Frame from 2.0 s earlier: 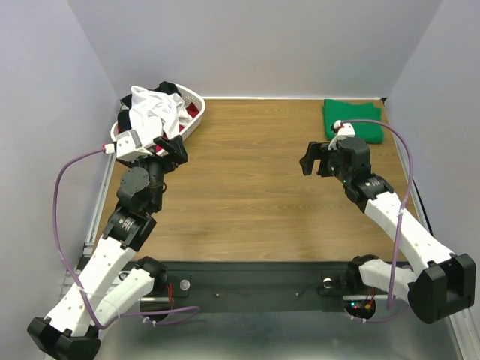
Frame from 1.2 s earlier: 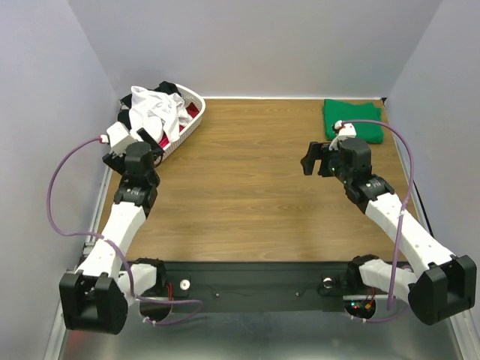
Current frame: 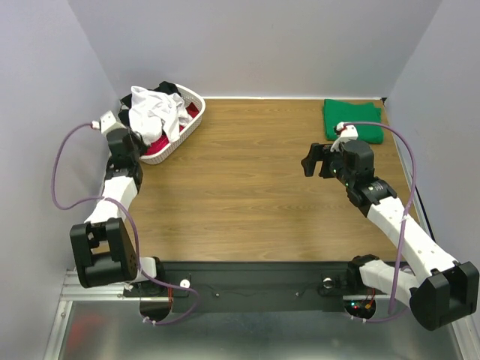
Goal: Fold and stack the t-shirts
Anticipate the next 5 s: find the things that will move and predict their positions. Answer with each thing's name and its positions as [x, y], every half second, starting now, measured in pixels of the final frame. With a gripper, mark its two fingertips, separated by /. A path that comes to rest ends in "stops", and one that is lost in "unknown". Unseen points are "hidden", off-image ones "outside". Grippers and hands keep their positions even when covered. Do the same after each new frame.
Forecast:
white t-shirt: [157, 115] [182, 76] [239, 177] [262, 219] [262, 219] [262, 219] [260, 219] [259, 205] [268, 173] [281, 158] [293, 143]
robot's left gripper: [140, 139]/[140, 139] [189, 14]/[189, 14] [203, 77]/[207, 78] [184, 175]/[201, 167] stops
robot's right gripper: [303, 160]/[327, 158] [302, 160]/[326, 159] [307, 158]/[332, 157] [281, 175]/[301, 172] [245, 195]/[260, 193] [238, 191]/[250, 190] [238, 192]/[241, 192] [233, 161]/[233, 161] [315, 90]/[315, 90] [285, 157]/[306, 159] [258, 187]/[274, 186]

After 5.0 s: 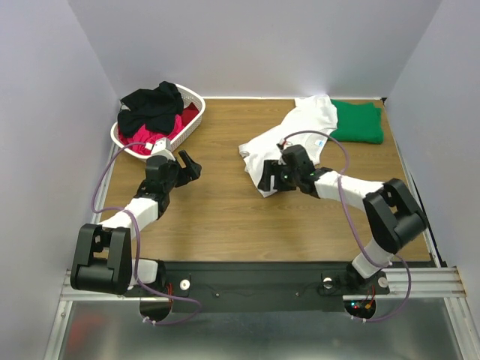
white t-shirt: [293, 142] [293, 142] [293, 141] [293, 142] [293, 142] [293, 142] [287, 147] [287, 150] [299, 157] stops
robot's left gripper: [182, 173]/[201, 166] [183, 173]/[201, 167] [183, 173]/[201, 167] [183, 173]/[201, 167] [184, 174]/[202, 168] [184, 175]/[202, 168] [200, 170]/[219, 169] [241, 174]/[259, 177] [265, 183]/[279, 188] [286, 188]/[298, 194] [285, 183]/[285, 183]
robot's right gripper: [258, 187]/[274, 186] [246, 189]/[264, 185] [255, 192]/[270, 189] [263, 197]/[276, 196] [269, 200]/[282, 198] [275, 199]/[275, 199] [278, 106]/[278, 106] [311, 87]/[311, 87] [327, 86]/[327, 86] [326, 87]/[326, 87] [326, 95]/[326, 95]

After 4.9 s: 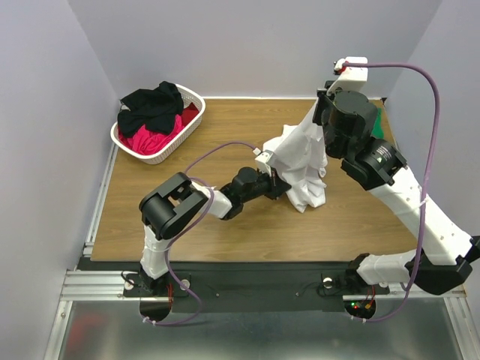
white t-shirt: [301, 157] [293, 156] [287, 165] [285, 166] [284, 166] [284, 166] [258, 151] [257, 136] [268, 161] [273, 172] [271, 133]
robot's left gripper: [290, 185]/[290, 185] [261, 157]/[263, 157] [231, 182]/[252, 186] [227, 182]/[244, 182] [238, 176]/[250, 177] [242, 177]/[242, 177] [189, 124]/[189, 124] [144, 108]/[144, 108] [139, 108]/[139, 108] [183, 94]/[183, 94] [182, 62]/[182, 62]
robot's right gripper: [326, 94]/[326, 94] [334, 98]/[334, 98] [336, 106]/[336, 106] [336, 112]/[336, 112] [337, 112]/[337, 112] [338, 117]/[338, 117] [343, 117]/[343, 117] [374, 93]/[374, 93] [406, 92]/[406, 92] [365, 66]/[365, 66] [344, 46]/[344, 46]

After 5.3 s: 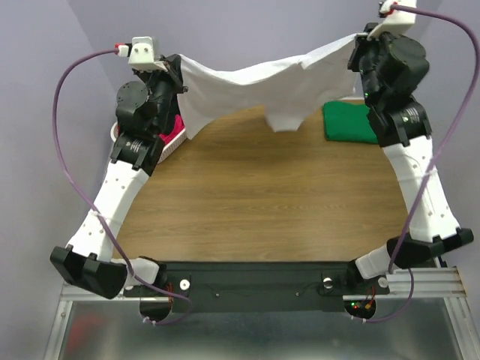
white t-shirt: [266, 87] [284, 119] [298, 171] [282, 197] [272, 202] [271, 203] [272, 203] [273, 198] [274, 189] stops
robot's left gripper: [176, 56]/[176, 56] [139, 93]/[139, 93] [148, 108]/[148, 108] [195, 126]/[195, 126] [175, 104]/[200, 98] [200, 140]/[221, 135] [210, 153]/[229, 148] [203, 148]/[221, 142] [203, 144]/[220, 138] [199, 136]/[217, 130] [190, 162]/[212, 151]
robot's right gripper: [361, 34]/[361, 34] [434, 57]/[434, 57] [472, 49]/[472, 49] [330, 103]/[330, 103] [318, 98]/[344, 101] [309, 135]/[333, 138] [300, 153]/[321, 157] [294, 143]/[314, 146] [286, 133]/[306, 136] [280, 132]/[300, 134] [294, 120]/[317, 122]

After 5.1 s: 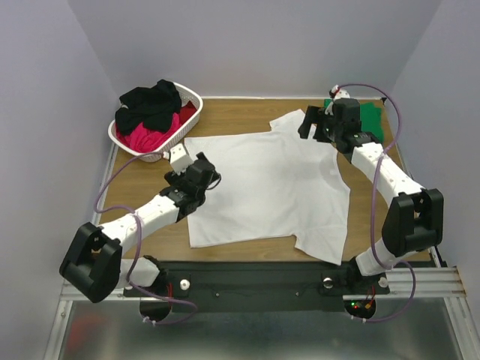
robot's left gripper: [187, 182]/[209, 169] [192, 221]/[209, 202] [190, 244]/[204, 223] [192, 246]/[204, 227] [192, 249]/[204, 232] [194, 248]/[200, 239] [198, 245]/[199, 242] [204, 224]/[204, 224] [202, 211]/[202, 211] [205, 193]/[205, 193] [201, 190]/[201, 190]
robot's right gripper: [299, 130]/[322, 132] [317, 158]/[338, 164] [320, 158]/[340, 165] [320, 156]/[340, 163] [324, 155]/[343, 163] [325, 156]/[343, 165] [325, 156]/[343, 164] [323, 158]/[341, 166] [318, 157]/[338, 164] [303, 191]/[326, 195] [313, 211]/[337, 217]

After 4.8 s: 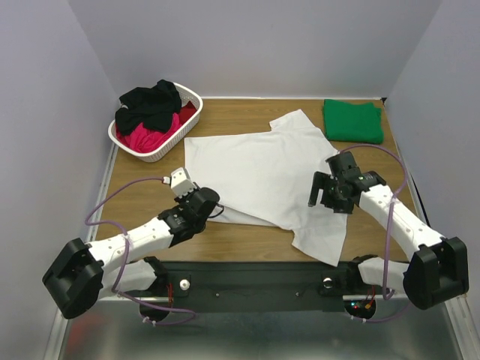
white t-shirt: [275, 182] [274, 182] [274, 182] [268, 173] [266, 170] [266, 170] [266, 170] [266, 170] [265, 169] [263, 166] [262, 164]
robot's left gripper: [202, 194]/[202, 194] [205, 189]/[205, 189] [203, 189]/[203, 189] [197, 185]/[197, 185] [197, 181]/[197, 181] [198, 181]/[198, 181] [197, 180]/[197, 180] [196, 180]/[196, 180] [196, 180]/[196, 180] [193, 180]/[193, 180] [192, 182]/[192, 182]
robot's right gripper: [310, 204]/[334, 210] [311, 207]/[335, 213] [307, 198]/[330, 202] [300, 186]/[323, 191] [301, 185]/[325, 189] [307, 225]/[330, 228] [309, 246]/[328, 248] [311, 245]/[320, 247] [315, 246]/[315, 246] [310, 213]/[310, 213] [304, 182]/[304, 182]

